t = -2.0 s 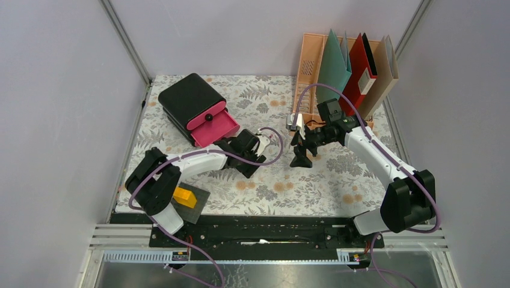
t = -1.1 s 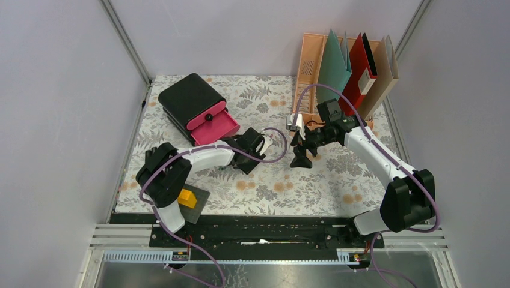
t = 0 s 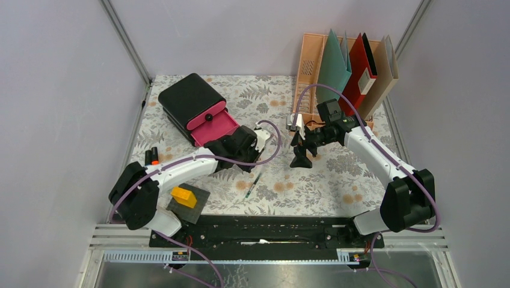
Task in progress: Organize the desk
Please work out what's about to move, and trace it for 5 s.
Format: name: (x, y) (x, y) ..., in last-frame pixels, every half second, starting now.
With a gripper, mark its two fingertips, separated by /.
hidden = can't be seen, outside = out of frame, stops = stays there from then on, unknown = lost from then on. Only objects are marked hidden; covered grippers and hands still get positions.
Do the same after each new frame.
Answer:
robot's left gripper: (253, 164)/(255, 166) (250, 181)/(258, 186) (256, 185)/(257, 186) (254, 182)/(254, 182) (247, 162)/(247, 162) (226, 136)/(226, 136) (210, 126)/(216, 132) (205, 117)/(227, 127) (203, 127)/(226, 136) (184, 134)/(208, 136) (167, 133)/(193, 131)
robot's right gripper: (290, 165)/(291, 145) (290, 166)/(291, 146) (291, 166)/(291, 146) (291, 166)/(291, 147) (291, 166)/(291, 147) (291, 166)/(291, 146) (290, 167)/(291, 147) (290, 167)/(290, 147) (286, 167)/(285, 148) (262, 171)/(256, 153) (250, 167)/(248, 159)

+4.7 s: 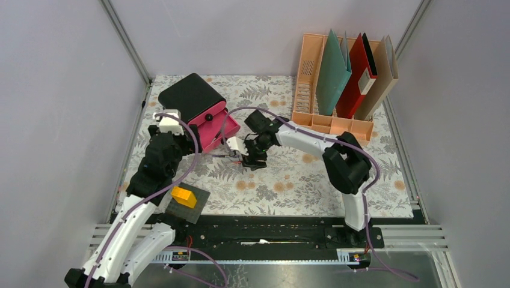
orange pen: (247, 161) (247, 161) (247, 161) (247, 160) hidden hidden hidden hidden hidden (222, 135) (222, 135)
robot's left gripper: (172, 134)/(198, 133) (167, 133)/(193, 131) (166, 133)/(192, 131) (166, 134)/(191, 130) (157, 134)/(183, 129) (148, 136)/(174, 128) stops
robot's right gripper: (252, 169)/(249, 157) (249, 165)/(248, 159) (249, 162)/(248, 161) (250, 164)/(250, 163) (239, 141)/(239, 140) (222, 128)/(222, 127) (221, 135)/(214, 117) (219, 141)/(216, 121) (233, 147)/(236, 129) (248, 149)/(260, 137) (257, 134)/(270, 132)

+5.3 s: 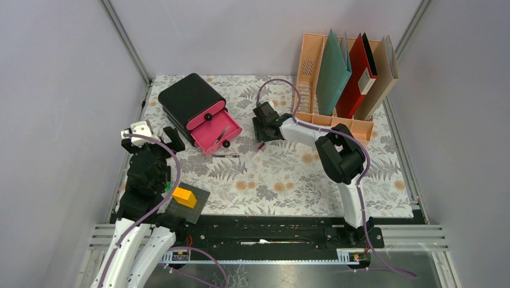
red pen: (265, 142) (265, 142) (265, 141) (265, 141) (263, 136) hidden hidden hidden (221, 133) stops
robot's left gripper: (149, 136)/(175, 128) (149, 136)/(175, 128) (148, 136)/(175, 128) (149, 136)/(175, 128) (149, 136)/(175, 128) (147, 136)/(173, 128) (144, 137)/(170, 128) (149, 135)/(174, 127) (189, 140)/(207, 134) (204, 158)/(219, 148) (183, 152)/(201, 142)
robot's right gripper: (259, 139)/(269, 137) (260, 141)/(270, 139) (265, 140)/(266, 140) (266, 141)/(266, 141) (257, 129)/(257, 129) (216, 113)/(216, 113) (213, 130)/(212, 129) (210, 136)/(210, 122) (244, 145)/(245, 128) (256, 165)/(256, 149) (235, 169)/(236, 154)

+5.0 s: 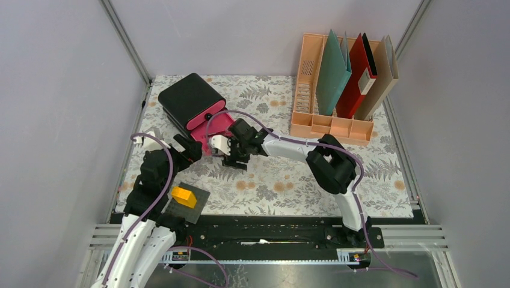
robot's left gripper: (182, 152)/(200, 142) (179, 154)/(197, 144) (179, 155)/(197, 144) (179, 155)/(198, 144) (179, 154)/(198, 144) (178, 154)/(197, 144) (177, 151)/(196, 142) (164, 147)/(185, 138) (156, 150)/(178, 140) (157, 152)/(178, 142) (170, 149)/(190, 142)
robot's right gripper: (235, 167)/(235, 152) (234, 162)/(235, 150) (235, 157)/(235, 156) (247, 167)/(248, 165) (259, 176)/(259, 170) (246, 173)/(246, 167) (246, 169)/(246, 169) (231, 141)/(231, 141) (216, 124)/(216, 124) (217, 129)/(214, 120) (218, 135)/(216, 123)

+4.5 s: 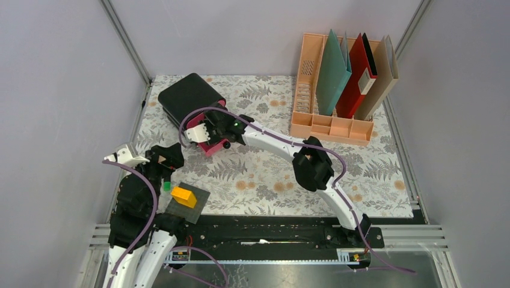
pink drawer with black knob: (217, 132) (217, 132) (217, 132) (217, 132) (217, 132) (217, 131) (210, 125) (207, 121) stops
robot's left gripper: (158, 152)/(178, 142) (172, 149)/(192, 142) (190, 145)/(208, 141) (205, 156)/(220, 148) (220, 161)/(234, 156) (226, 149)/(236, 144) (216, 135)/(222, 132) (207, 128)/(217, 123) (207, 127)/(221, 121) (212, 136)/(226, 130) (211, 137)/(223, 130)
robot's right gripper: (218, 130)/(214, 120) (218, 135)/(216, 122) (236, 145)/(236, 131) (266, 159)/(267, 145) (269, 161)/(270, 148) (270, 160)/(271, 148) stops

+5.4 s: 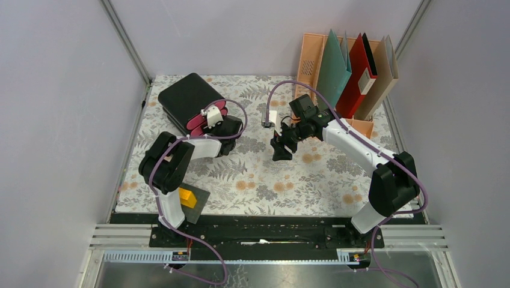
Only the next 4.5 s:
pink drawer with black knob: (209, 127) (212, 129) (223, 137) stops
robot's left gripper: (210, 135)/(220, 130) (216, 138)/(222, 135) (231, 152)/(247, 146) (235, 139)/(256, 139) (227, 130)/(247, 132) (193, 120)/(216, 119) (164, 126)/(188, 119) (145, 149)/(165, 135) (139, 154)/(154, 140) (147, 158)/(158, 148)
robot's right gripper: (273, 159)/(274, 147) (273, 159)/(275, 146) (274, 158)/(275, 146) (282, 159)/(283, 146) stops

